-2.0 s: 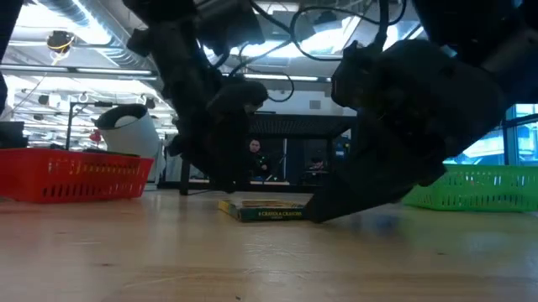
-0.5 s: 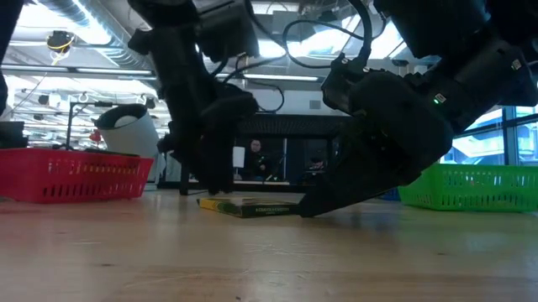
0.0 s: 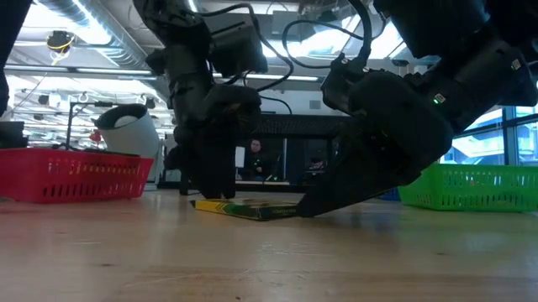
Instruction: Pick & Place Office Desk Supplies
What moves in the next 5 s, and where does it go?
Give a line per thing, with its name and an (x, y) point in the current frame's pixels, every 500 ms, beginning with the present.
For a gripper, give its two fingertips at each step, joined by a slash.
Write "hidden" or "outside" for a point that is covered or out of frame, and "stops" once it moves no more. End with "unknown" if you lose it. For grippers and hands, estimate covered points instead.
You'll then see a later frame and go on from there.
yellow and green Crayola crayon box: (247, 209) (244, 206) (236, 184) (151, 136) (96, 111) (88, 127) (84, 134) (84, 137) (88, 161) (89, 166) (89, 166)
robot's left gripper: (217, 209)/(228, 201) (211, 208)/(213, 206) (214, 161)/(214, 161) (141, 74)/(141, 74) (93, 77)/(93, 77) (87, 98)/(87, 98) (78, 106)/(78, 106) (86, 110)/(86, 110) (92, 112)/(98, 112) (114, 68)/(120, 61) (118, 48)/(117, 36)
robot's right gripper: (302, 216)/(307, 216) (302, 217)/(307, 217) (309, 202)/(312, 205) (317, 151)/(319, 160) (318, 153)/(320, 161) (318, 153)/(320, 161) (318, 153)/(320, 161) (318, 152)/(320, 161) (319, 153)/(321, 162) (356, 72)/(355, 85) outside/(399, 19)

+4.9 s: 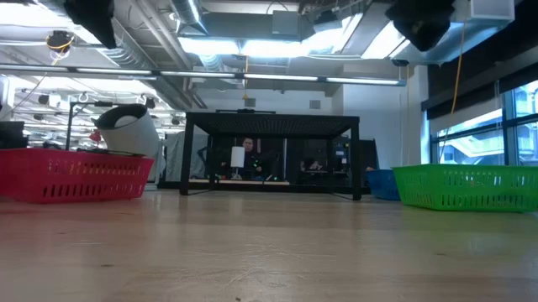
robot's left gripper: (114, 49)/(110, 37) (139, 26)/(143, 13) (134, 21)/(138, 7) (132, 7)/outside (137, 39)/(130, 19) (144, 86)/(141, 71) (147, 90)/(146, 78) stops
robot's right gripper: outside/(387, 19) (428, 9)/(415, 27) (442, 31)/(430, 47) (442, 38)/(432, 53) (433, 59)/(424, 74) (426, 70)/(420, 83) stops

